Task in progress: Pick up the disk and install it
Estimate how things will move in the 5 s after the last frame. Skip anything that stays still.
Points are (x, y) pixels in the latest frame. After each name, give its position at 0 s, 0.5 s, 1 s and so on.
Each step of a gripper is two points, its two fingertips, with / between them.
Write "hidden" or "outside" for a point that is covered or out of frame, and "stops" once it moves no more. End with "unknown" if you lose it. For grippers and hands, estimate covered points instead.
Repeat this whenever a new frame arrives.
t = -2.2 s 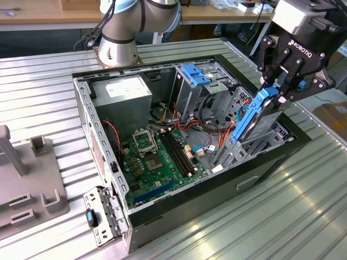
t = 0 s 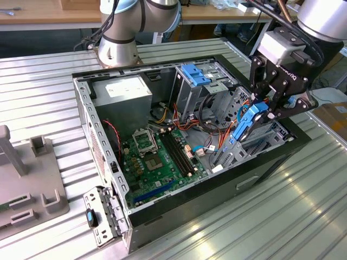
hard disk in blue caddy: (259, 125) (258, 126) (257, 127) (257, 128) (256, 129) (255, 130) (254, 132) (253, 133) (252, 134) (252, 134) (248, 138)
gripper: (254, 110)/(263, 120) (253, 113)/(261, 123) (252, 115)/(260, 124) (252, 115)/(260, 124) (252, 115)/(260, 124) (251, 116)/(259, 126) (249, 118)/(258, 128) (248, 121)/(256, 130) stops

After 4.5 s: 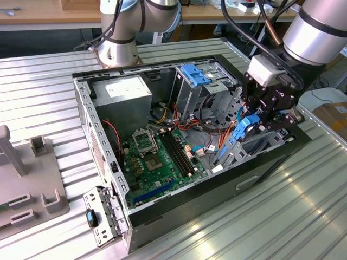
hard disk in blue caddy: (252, 134) (248, 138) (245, 142) (243, 146) stops
gripper: (247, 121)/(255, 131) (247, 122)/(255, 131) (247, 122)/(255, 132) (246, 121)/(256, 133) (246, 121)/(256, 133) (248, 120)/(258, 132) (253, 118)/(263, 130) (257, 116)/(267, 128) (257, 116)/(268, 128) (258, 115)/(268, 127) (258, 113)/(268, 125)

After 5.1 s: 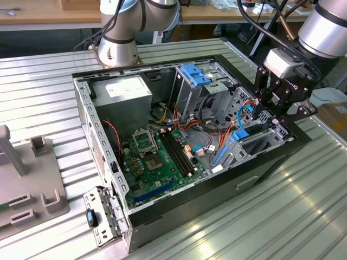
gripper: (258, 113)/(268, 125) (258, 113)/(269, 124) (259, 113)/(269, 124) (259, 113)/(269, 124) (258, 111)/(268, 122) (259, 110)/(269, 121) (259, 110)/(269, 121) (259, 110)/(269, 121) (259, 109)/(270, 120) (261, 108)/(271, 119) (262, 106)/(273, 117)

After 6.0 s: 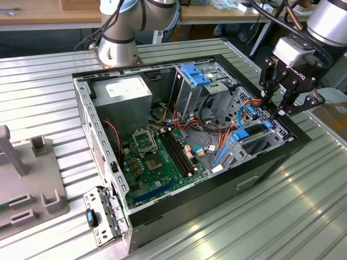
gripper: (264, 106)/(274, 117) (268, 110)/(279, 121) (271, 109)/(282, 121) (272, 109)/(283, 120) stops

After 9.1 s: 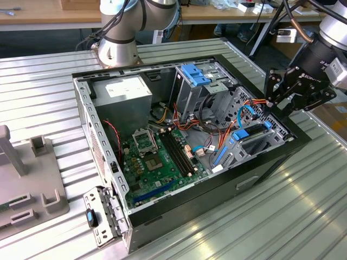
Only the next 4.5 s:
gripper: (268, 112)/(283, 116) (268, 112)/(283, 116) (268, 112)/(282, 115) (267, 113)/(281, 114) (267, 113)/(281, 114) (267, 112)/(281, 114) (268, 111)/(282, 113) (270, 110)/(284, 111) (271, 108)/(284, 109) (270, 107)/(283, 108)

